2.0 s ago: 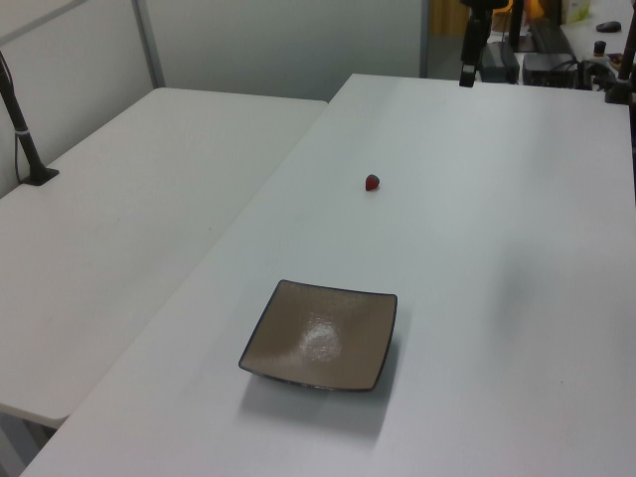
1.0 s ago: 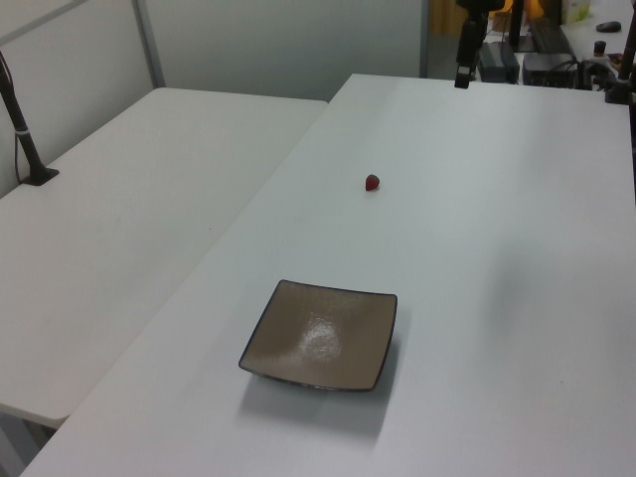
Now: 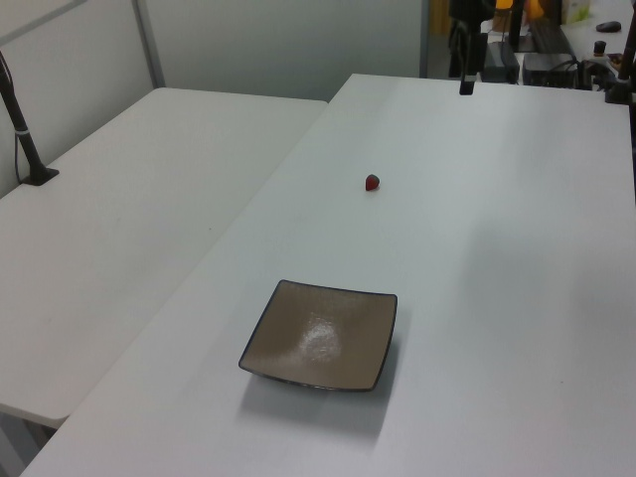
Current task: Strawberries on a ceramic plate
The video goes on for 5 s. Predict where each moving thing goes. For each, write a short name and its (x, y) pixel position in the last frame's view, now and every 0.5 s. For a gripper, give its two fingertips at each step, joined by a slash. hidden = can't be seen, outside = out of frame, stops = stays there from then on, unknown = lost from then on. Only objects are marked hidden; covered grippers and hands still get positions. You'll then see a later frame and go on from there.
red strawberry: (372, 183) (372, 183) (372, 183) (372, 183) (372, 183) (372, 183) (372, 183) (375, 174) (393, 156) (444, 132) (477, 138)
gripper: (454, 78)/(464, 95) (433, 71)/(438, 87) (402, 91)/(402, 110) (388, 112)/(388, 132) (374, 142)/(373, 163) (371, 162)/(370, 185) (370, 178)/(370, 191) (370, 180)/(370, 189) (386, 154)/(387, 162) (446, 133)/(448, 139) (476, 139)/(480, 146)

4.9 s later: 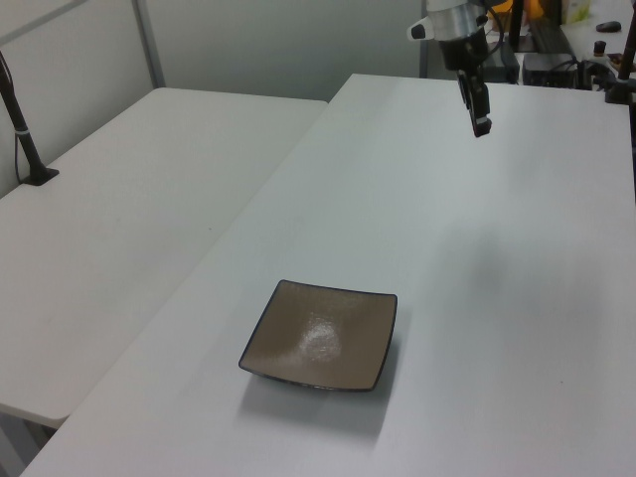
red strawberry: (483, 126) (460, 173) (375, 239) (337, 299) (324, 327) (320, 337) (315, 343) stops
gripper: (479, 129)/(483, 135) (458, 176)/(460, 183) (379, 237)/(374, 245) (337, 304)/(330, 312) (324, 327)/(317, 335) (326, 327)/(314, 342) (331, 317)/(312, 341) (350, 287)/(331, 310) (424, 160)/(403, 177) (478, 91)/(462, 106) (483, 85)/(471, 101)

